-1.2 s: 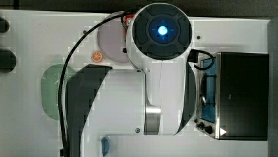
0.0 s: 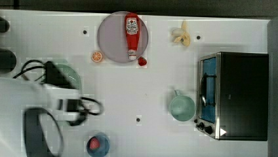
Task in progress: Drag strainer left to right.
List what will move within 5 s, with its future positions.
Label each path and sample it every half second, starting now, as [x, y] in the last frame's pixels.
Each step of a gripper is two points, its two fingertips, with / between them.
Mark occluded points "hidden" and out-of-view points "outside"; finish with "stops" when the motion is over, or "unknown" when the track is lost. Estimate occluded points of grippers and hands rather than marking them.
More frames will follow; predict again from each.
green oval strainer: [62, 92] [62, 92] [62, 92] [63, 93] [64, 93] [73, 94] [89, 94] [106, 93] [124, 92] [138, 91] [149, 94]
gripper: [81, 111]/[63, 91] [51, 126]/[41, 106] [52, 114]/[49, 95] [77, 109]/[77, 91] [77, 108]/[78, 90] [85, 109]/[85, 92] [98, 102]/[100, 85] [119, 104]/[120, 87] [136, 100]/[137, 83] [152, 100]/[153, 83] [159, 103]/[159, 86]

